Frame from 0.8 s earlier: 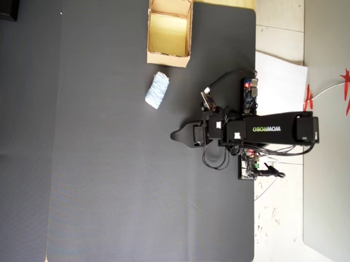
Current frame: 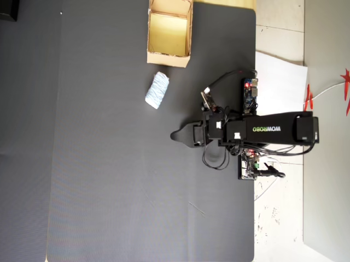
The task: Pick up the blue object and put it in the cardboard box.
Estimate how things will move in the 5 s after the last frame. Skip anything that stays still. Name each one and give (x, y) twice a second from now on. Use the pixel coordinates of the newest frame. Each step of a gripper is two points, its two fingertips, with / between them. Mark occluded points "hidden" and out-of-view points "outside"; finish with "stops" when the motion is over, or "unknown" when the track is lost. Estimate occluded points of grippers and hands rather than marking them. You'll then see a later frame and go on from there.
black robot gripper: (171, 136)/(173, 136) (171, 136)/(173, 136) (171, 136)/(173, 136) (171, 136)/(173, 136) (170, 136)/(173, 136) (170, 131)/(175, 134) (170, 110)/(177, 119) (163, 94)/(172, 107) (154, 83)/(166, 98) (150, 78)/(164, 94) (149, 82)/(162, 93)

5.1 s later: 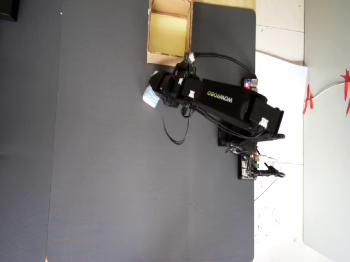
light blue spool of twine: (155, 88) (154, 83) (156, 63) (167, 45) (173, 30) (173, 27) (173, 30) (173, 33) stops
black robot gripper: (149, 83)/(162, 92) (150, 78)/(161, 87) (155, 56)/(162, 68) (165, 36)/(171, 51) (171, 16)/(175, 35) (171, 18)/(173, 39) (170, 56)/(173, 69) (169, 94)/(172, 100) (169, 120)/(172, 122) (171, 127)/(173, 128) (171, 127)/(173, 128)

